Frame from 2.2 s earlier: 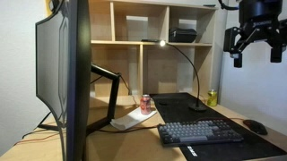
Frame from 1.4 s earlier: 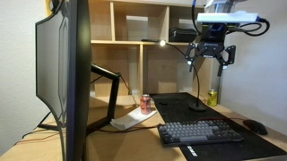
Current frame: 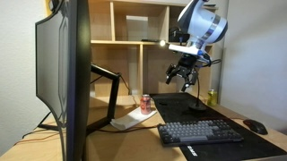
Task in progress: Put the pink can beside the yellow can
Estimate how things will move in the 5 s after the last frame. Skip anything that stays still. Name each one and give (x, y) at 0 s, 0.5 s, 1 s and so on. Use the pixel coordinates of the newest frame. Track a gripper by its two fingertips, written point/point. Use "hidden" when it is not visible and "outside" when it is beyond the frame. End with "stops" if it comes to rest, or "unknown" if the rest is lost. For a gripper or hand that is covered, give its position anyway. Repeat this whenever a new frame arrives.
gripper: (182, 91)/(168, 84) (163, 91)/(155, 83) (162, 98)/(156, 91) (155, 100)/(155, 94) (153, 99)/(154, 94) (148, 100)/(151, 96) stops

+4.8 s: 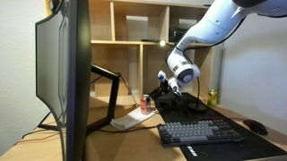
gripper: (147, 101)/(149, 97) (148, 101)/(150, 96) (150, 96)/(152, 92) (152, 90)/(153, 87) (152, 90)/(153, 88) (152, 90)/(153, 87) (156, 94)/(155, 92) (155, 94)/(154, 90) (153, 93)/(150, 89) (144, 87)/(140, 82) (144, 88)/(141, 83)

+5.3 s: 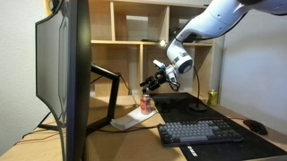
gripper: (143, 92)/(141, 87) (144, 94)/(143, 88) (145, 94)/(144, 88) (147, 99)/(146, 94) (148, 100)/(147, 95) (149, 100)/(148, 95) (149, 100)/(148, 95) (149, 100)/(147, 94) (149, 100)/(147, 94) (150, 99)/(148, 93) (149, 101)/(147, 95)

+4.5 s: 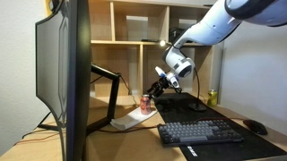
gripper: (150, 99)/(148, 93) (149, 101)/(147, 95) (149, 101)/(147, 96) (150, 99)/(149, 93) (157, 95)/(157, 89) (149, 103)/(148, 98) (145, 106)/(145, 100) (141, 108)/(140, 103) (139, 107)/(139, 104) (140, 106)/(139, 104) (145, 106)/(144, 103)

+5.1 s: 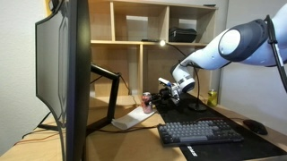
pink can: (147, 103) (151, 102) (147, 98) (142, 95) (141, 95) (150, 111) (158, 107) (178, 91) (189, 89) (200, 92) (218, 94)
white paper towel: (134, 117) (138, 114) stops
gripper: (146, 106)/(144, 103) (149, 106)/(148, 103) (148, 105)/(147, 102) (140, 97)/(139, 95) (140, 98)/(139, 95) (149, 115)/(146, 111) (157, 113)/(154, 109) (175, 94)/(171, 91) (194, 89)/(191, 87) (197, 94)/(196, 93) (218, 95)/(218, 94)

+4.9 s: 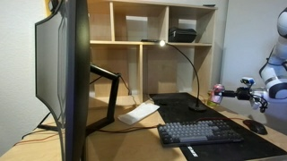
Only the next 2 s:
pink can: (217, 94) (222, 96) (222, 98) (222, 101) (221, 103)
gripper: (214, 95)/(214, 94) (220, 96)/(220, 95) (217, 104)/(217, 103) (218, 107)/(218, 104) (223, 110)/(222, 104)

